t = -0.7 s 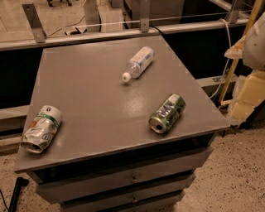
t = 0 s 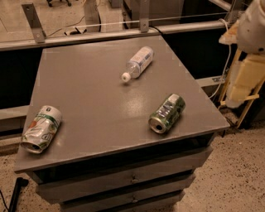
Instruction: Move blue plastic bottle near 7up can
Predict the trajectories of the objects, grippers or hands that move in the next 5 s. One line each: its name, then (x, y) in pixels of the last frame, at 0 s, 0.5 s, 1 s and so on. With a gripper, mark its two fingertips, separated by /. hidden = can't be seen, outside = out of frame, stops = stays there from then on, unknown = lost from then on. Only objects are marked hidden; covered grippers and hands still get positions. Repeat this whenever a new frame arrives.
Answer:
robot gripper with yellow fingers: (219, 41)/(231, 106) (202, 21)/(215, 74) (184, 0)/(200, 42) (166, 4)/(196, 48) (149, 18)/(191, 54) (133, 33)/(181, 59) (122, 44)/(171, 62) (116, 50)/(162, 65) (115, 54)/(157, 67) (119, 59)/(149, 69) (124, 64)/(146, 72)

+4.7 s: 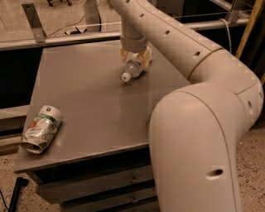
clear plastic bottle with blue and white label: (138, 63) (138, 65) (138, 68) (135, 75) (124, 84) (110, 88) (96, 92) (82, 97) (81, 104) (87, 110) (103, 112)
robot gripper with yellow fingers: (123, 62)/(145, 69) (124, 66)/(146, 74) (125, 69)/(147, 78) (123, 78)/(146, 88) (110, 86)/(135, 96) (95, 89)/(122, 99) (81, 94)/(109, 103) (67, 99)/(95, 107) (53, 96)/(101, 108) (44, 92)/(113, 106) (46, 85)/(116, 104)

